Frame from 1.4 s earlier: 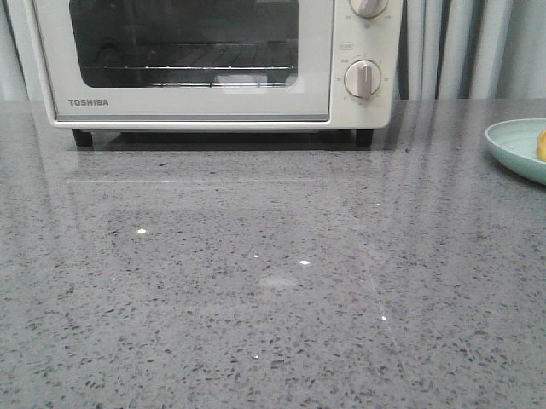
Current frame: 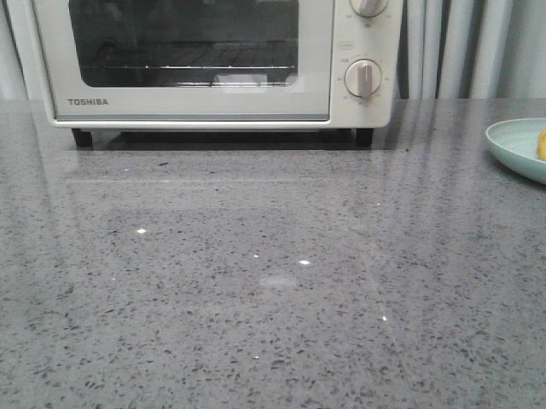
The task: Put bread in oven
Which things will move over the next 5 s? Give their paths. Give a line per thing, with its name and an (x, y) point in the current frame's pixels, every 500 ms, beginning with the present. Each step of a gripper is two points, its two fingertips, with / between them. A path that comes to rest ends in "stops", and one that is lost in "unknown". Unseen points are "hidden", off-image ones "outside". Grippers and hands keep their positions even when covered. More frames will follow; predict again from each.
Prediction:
toaster oven door: (188, 56) (188, 56) (188, 56) (188, 56) (188, 56) (183, 89) (175, 143) (173, 153) stops

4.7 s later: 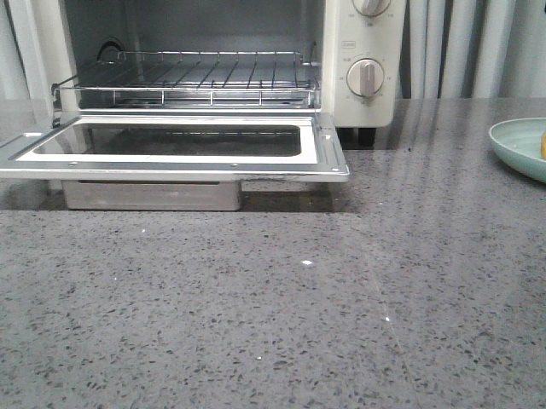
golden croissant bread: (543, 146) (543, 146) (544, 137) (539, 83) (503, 18) (386, 16) (261, 21) (232, 15) (233, 27) (238, 48) (230, 54)
black robot gripper: outside outside (518, 62)/(529, 74) (521, 48)/(532, 60) outside outside outside outside (177, 20)/(229, 26) (173, 37)/(221, 37) (166, 47)/(206, 48)

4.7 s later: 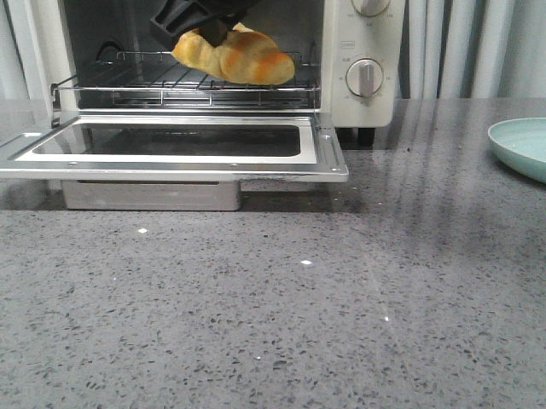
black robot gripper: (170, 48)/(217, 45) (164, 46)/(200, 49) (154, 38)/(184, 49) (119, 11)/(154, 27) outside outside outside outside outside outside outside

